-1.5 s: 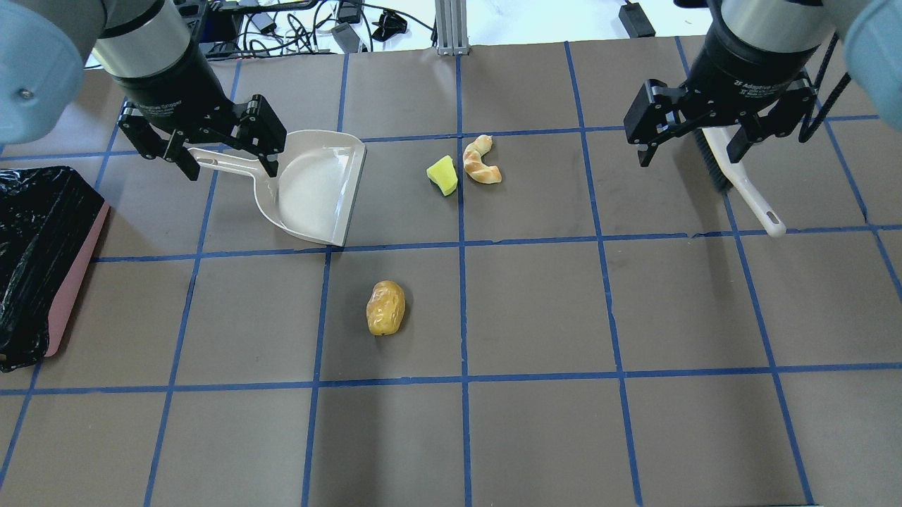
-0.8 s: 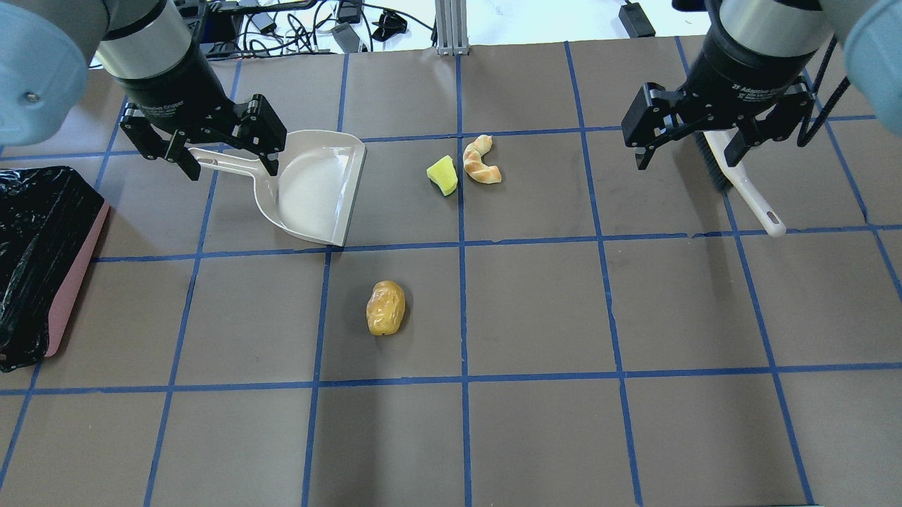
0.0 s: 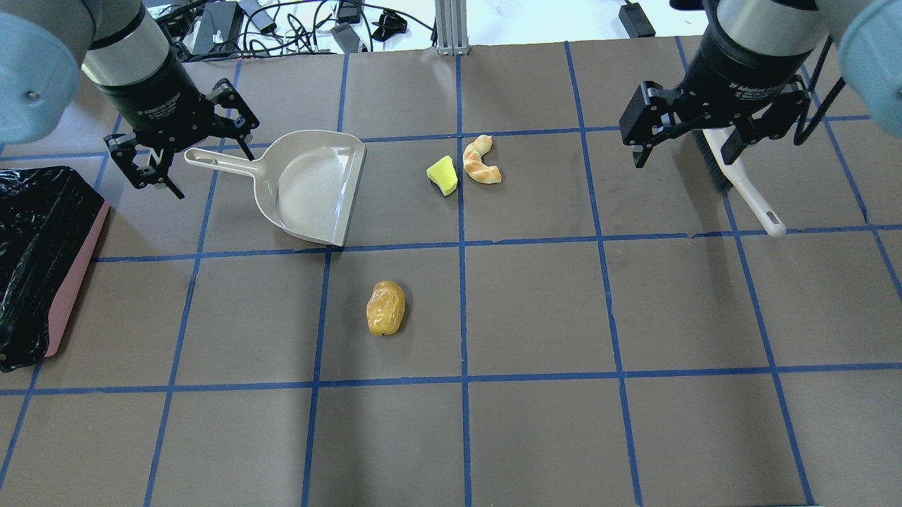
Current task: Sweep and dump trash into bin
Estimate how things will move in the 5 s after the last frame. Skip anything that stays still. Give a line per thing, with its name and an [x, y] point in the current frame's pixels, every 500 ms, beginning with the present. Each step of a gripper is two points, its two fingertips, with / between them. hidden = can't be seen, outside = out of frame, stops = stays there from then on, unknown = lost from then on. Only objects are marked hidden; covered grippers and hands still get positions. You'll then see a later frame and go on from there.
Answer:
beige dustpan: [299, 183] [299, 183] [299, 183] [299, 183] [299, 183] [299, 183] [299, 183] [299, 183] [299, 183] [299, 172] [300, 161]
robot's left gripper: [187, 194]/[248, 158] [185, 195]/[227, 148] [172, 179]/[203, 134] [176, 137]/[200, 97] [191, 133]/[209, 98] [204, 161]/[219, 128] [209, 171]/[222, 138] [223, 177]/[234, 147] [228, 189]/[237, 164] [230, 179]/[235, 166] [230, 164]/[234, 151]
robot's right gripper: [639, 161]/[720, 159] [636, 168]/[714, 165] [657, 165]/[730, 161] [686, 166]/[751, 159] [709, 173]/[768, 164] [723, 181]/[779, 172] [734, 190]/[785, 181] [738, 201]/[788, 191] [736, 218]/[785, 208] [736, 222]/[780, 214] [737, 220]/[775, 213]

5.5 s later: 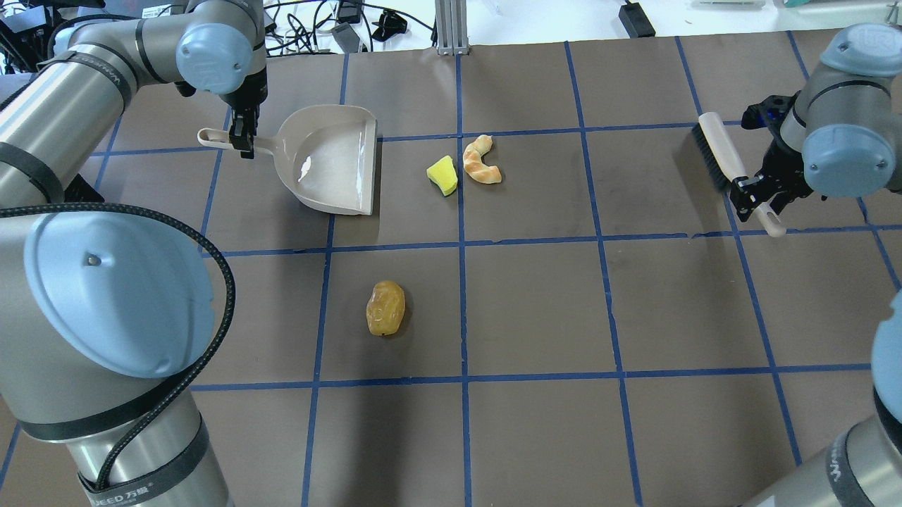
beige dustpan: [316, 158] [338, 159] [355, 155] [370, 158] [377, 160] [380, 160] stops
white hand brush with black bristles: [733, 169] [733, 169] [730, 166] [704, 155] [666, 155] [622, 160] [578, 164] [544, 164] [527, 165] [496, 171] [465, 178]
yellow sponge piece: [443, 175] [443, 175] [443, 175] [445, 175] [447, 175] [450, 176] [452, 176] [452, 176] [452, 176] [449, 176] [421, 177]
curved croissant: [481, 161] [481, 161] [481, 161] [481, 161] [481, 161] [481, 161] [481, 161] [481, 161] [480, 160] [473, 157] [440, 153]
robot's left gripper: [244, 157]/[247, 145] [270, 160]/[271, 148] [291, 157]/[292, 145] [306, 160]/[307, 148] [315, 161]/[316, 149] stops
robot's right gripper: [741, 217]/[771, 212] [749, 217]/[764, 215] [749, 211]/[764, 209] [718, 202]/[734, 200] [675, 201]/[690, 200] [621, 206]/[636, 205] [572, 214]/[587, 214] [540, 214]/[554, 214] [516, 215]/[530, 216] [489, 224]/[504, 225] [458, 236]/[472, 238]

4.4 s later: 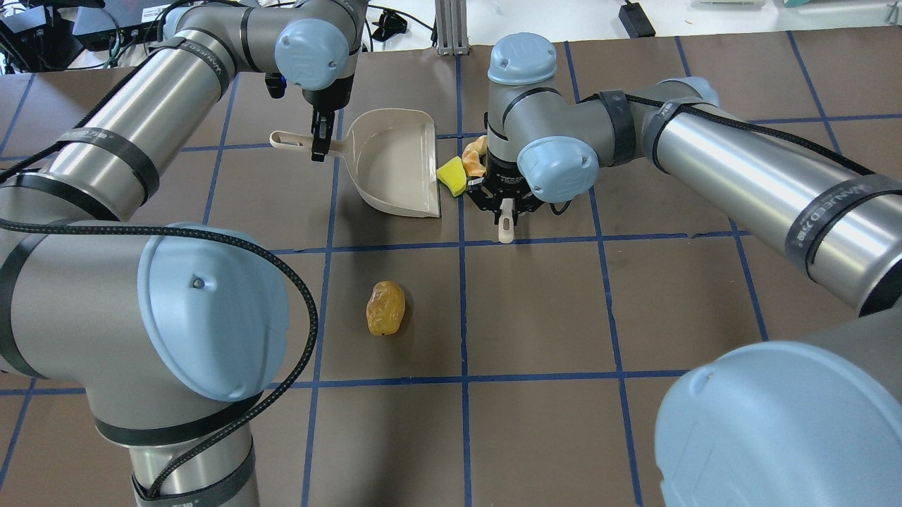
beige dustpan: [382, 161] [385, 161] [388, 161] [398, 158] [407, 153] [409, 150] [401, 133] [359, 128] [320, 161] [296, 228] [280, 272]
white hand brush with black bristles: [500, 170] [470, 177] [439, 184] [422, 187] [425, 183] [456, 171] [477, 190] [488, 238] [475, 279] [459, 314] [458, 330]
yellow sponge piece: [452, 176] [425, 177] [398, 177] [393, 174] [399, 170] [400, 169] [393, 153] [349, 147] [307, 177] [282, 241] [266, 285]
curved croissant: [478, 158] [445, 154] [412, 150] [403, 147] [411, 145] [416, 143] [407, 127] [366, 121] [327, 150] [305, 215] [287, 259]
robot's left gripper: [317, 161]/[318, 149] [318, 162]/[319, 150] [322, 162]/[322, 150] [331, 160]/[332, 148] [353, 150]/[356, 138] [349, 154]/[352, 141] [335, 139]/[337, 126] [291, 132]/[295, 118] [242, 156]/[249, 142] [217, 215]/[226, 201] [202, 263]/[209, 248]
robot's right gripper: [493, 223]/[507, 224] [463, 235]/[478, 236] [425, 234]/[439, 237] [405, 234]/[419, 238] [421, 229]/[436, 232] [447, 221]/[463, 224] [471, 248]/[488, 250] [482, 288]/[500, 289] [466, 323]/[484, 325] [446, 351]/[464, 353] [448, 367]/[465, 368]

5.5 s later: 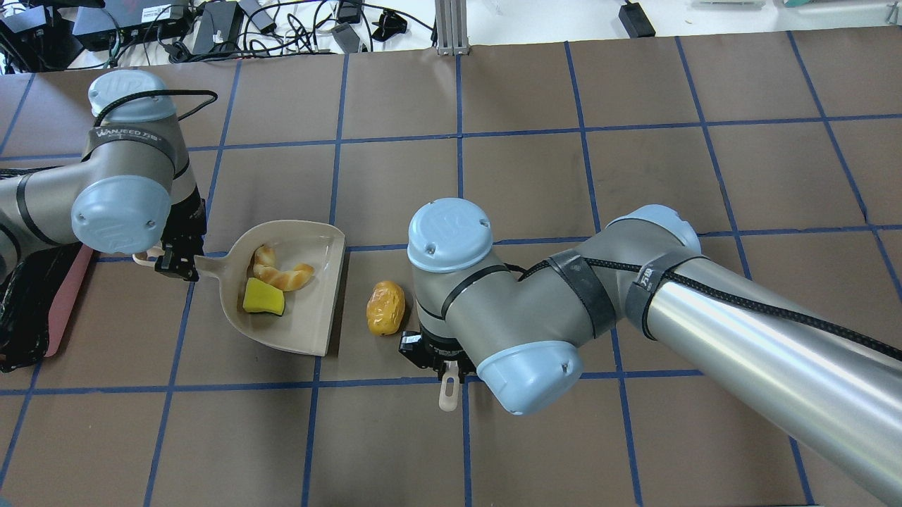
beige dustpan: [273, 283] [294, 290] [307, 294] [317, 295] [328, 294] [343, 287] [356, 280] [368, 272] [380, 265] [356, 244] [305, 224]
white hand brush with black bristles: [454, 339] [445, 336] [424, 333] [397, 329] [376, 325] [371, 322] [385, 316] [413, 306] [442, 296] [494, 254] [576, 210]
yellow sponge piece: [262, 297] [285, 305] [297, 310] [304, 313] [310, 314] hidden hidden hidden [355, 286] [333, 267] [283, 249]
curved croissant: [279, 270] [299, 279] hidden hidden hidden hidden hidden hidden [369, 259] [349, 237] [300, 217]
golden-brown potato: [386, 307] [386, 307] hidden hidden hidden hidden hidden hidden [395, 286] [374, 265] [324, 246]
robot's left gripper: [192, 280]/[198, 265] [216, 286]/[221, 271] [229, 300]/[234, 284] [240, 301]/[244, 285] [248, 300]/[251, 284] [275, 286]/[279, 270] [298, 277]/[303, 262] [302, 270]/[308, 254] [301, 255]/[307, 240] [277, 240]/[283, 225] [219, 217]/[226, 202]
robot's right gripper: [443, 375]/[460, 377] [437, 383]/[454, 386] [410, 391]/[427, 394] [380, 384]/[396, 387] [351, 380]/[367, 383] [350, 379]/[367, 382] [385, 380]/[402, 381] [407, 375]/[426, 375] [447, 342]/[466, 343] [504, 297]/[522, 298] [606, 254]/[625, 254]

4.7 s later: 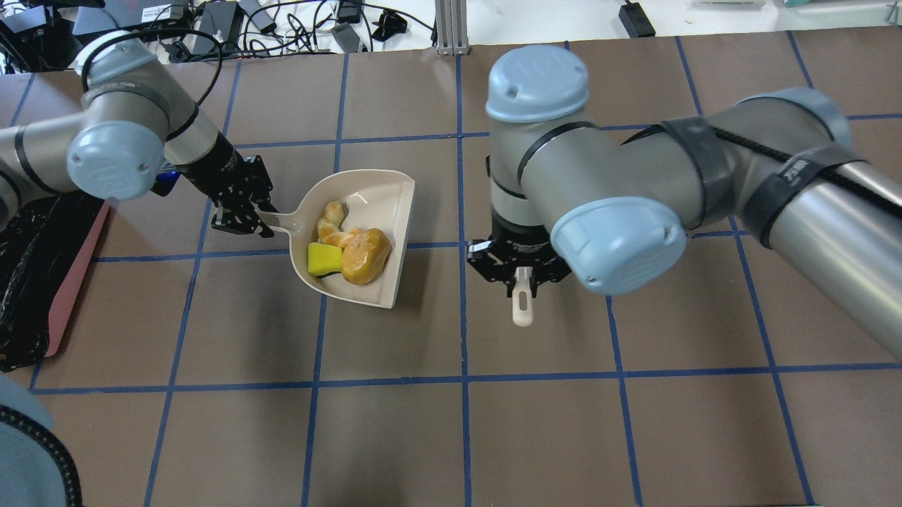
beige dustpan: [345, 235] [277, 216] [208, 202] [138, 191] [67, 186] [21, 195] hidden hidden hidden hidden hidden
white hand brush with black bristles: [516, 237] [618, 192] [672, 172] [698, 168] [708, 171] [714, 169] [715, 170] stops
yellow sponge piece: [324, 259] [254, 242] [183, 228] [112, 218] [36, 214] hidden hidden hidden hidden hidden hidden
curved croissant: [341, 228] [272, 209] [203, 195] [135, 184] [62, 178] [15, 181] hidden hidden hidden hidden hidden
golden-brown potato: [365, 256] [296, 239] [226, 225] [155, 214] [82, 210] [32, 218] hidden hidden hidden hidden hidden
robot's left gripper: [258, 230]/[264, 215] [187, 213]/[195, 198] [111, 204]/[120, 189] [46, 192]/[57, 177] outside outside outside outside outside outside outside
robot's right gripper: [544, 277]/[562, 277] [646, 242]/[665, 241] [710, 231]/[729, 231] [710, 222]/[727, 222] [720, 225]/[736, 224] [727, 220]/[743, 219] [725, 222]/[740, 221] stops

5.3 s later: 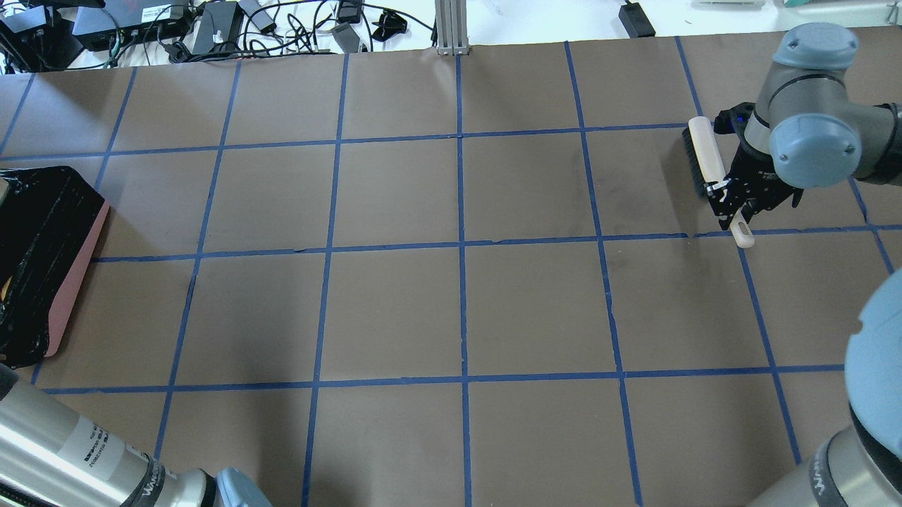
robot's right gripper: [723, 226]/[739, 225] [722, 226]/[741, 224] [714, 224]/[751, 221] [712, 217]/[766, 212] [723, 200]/[781, 194] [733, 180]/[796, 173] [704, 169]/[770, 162] [679, 168]/[749, 161] [657, 162]/[730, 152] [657, 157]/[734, 150] [638, 151]/[713, 151]

